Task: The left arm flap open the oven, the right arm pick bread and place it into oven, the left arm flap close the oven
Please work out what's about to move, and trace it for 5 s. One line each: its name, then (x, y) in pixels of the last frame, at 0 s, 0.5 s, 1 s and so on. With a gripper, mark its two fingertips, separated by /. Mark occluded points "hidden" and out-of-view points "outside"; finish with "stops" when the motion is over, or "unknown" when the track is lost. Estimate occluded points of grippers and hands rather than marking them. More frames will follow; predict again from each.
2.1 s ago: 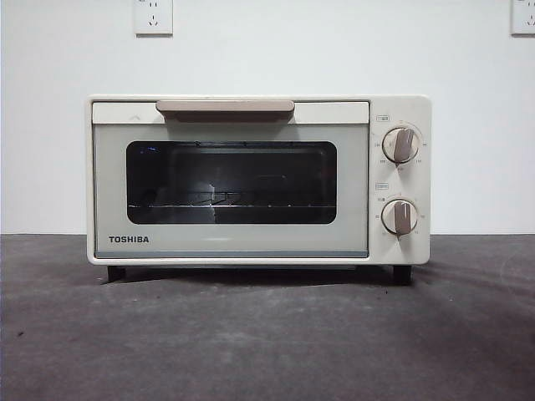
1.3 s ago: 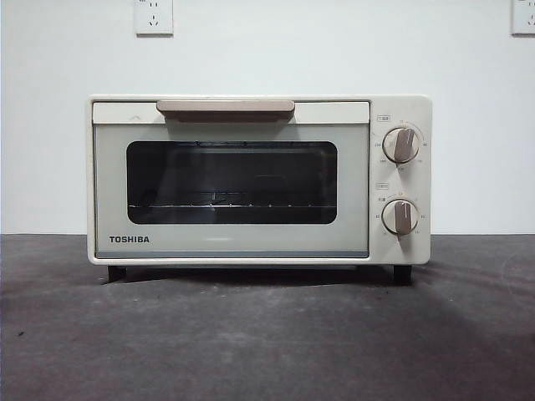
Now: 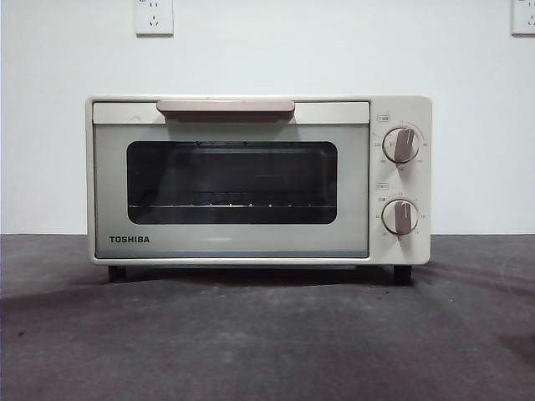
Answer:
toaster oven door with glass window: (232, 179) (232, 179) (232, 179) (232, 179) (232, 179) (232, 179) (232, 179) (232, 179) (230, 179) (227, 183) (222, 199)
golden bread: hidden hidden hidden hidden hidden (531, 283) (520, 109) (528, 42) stops
left gripper: outside outside outside outside outside outside (147, 49)/(161, 34) (199, 95)/(205, 90) (198, 106)/(205, 102) (194, 125)/(202, 120) (182, 174)/(190, 168)
right gripper: outside outside outside outside (533, 312)/(533, 309) (532, 290)/(533, 287) (518, 133)/(533, 138) outside outside outside outside

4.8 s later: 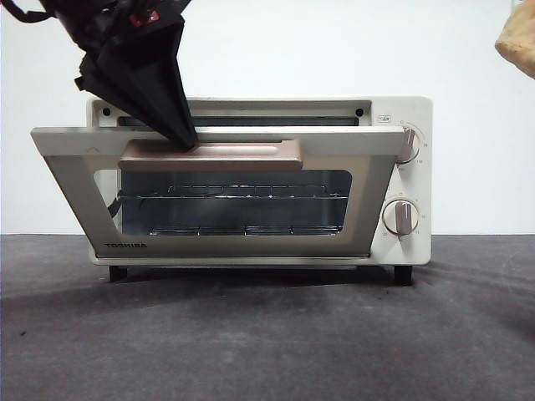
toaster oven door with glass window: (224, 190) (220, 215) (219, 277) stops
golden bread: (528, 42) (528, 42) (525, 43) (435, 67) (285, 154) (277, 164) (277, 177) (273, 193) stops
left gripper: (187, 150)/(196, 145) (173, 215)/(182, 209) (175, 243)/(185, 237) (105, 23)/(117, 14) outside outside outside outside outside (66, 87)/(73, 80) (30, 196)/(38, 189)
right gripper: outside outside outside (388, 46)/(462, 72) (270, 128)/(308, 153) (266, 142)/(299, 164) (256, 162)/(298, 181) (244, 157)/(306, 188) (256, 87)/(330, 128) outside outside

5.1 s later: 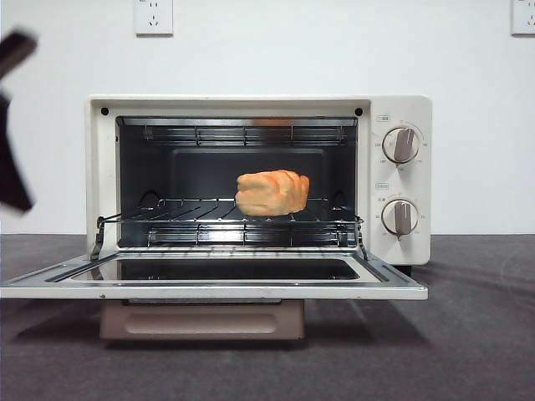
toaster oven door with glass window: (219, 279) (219, 279) (219, 279) (220, 277) (222, 263) (222, 211) (228, 184) (232, 179) stops
golden bread: (273, 193) (273, 193) (273, 193) (273, 193) (275, 189) (275, 179) (273, 179) (273, 185) stops
left gripper: (25, 211)/(33, 205) outside (2, 327)/(7, 322) (6, 330)/(13, 324) (15, 317)/(23, 309) (50, 252)/(57, 244) (89, 173)/(92, 167) (103, 109)/(106, 103) (103, 50)/(104, 44) (70, 29)/(73, 22) outside

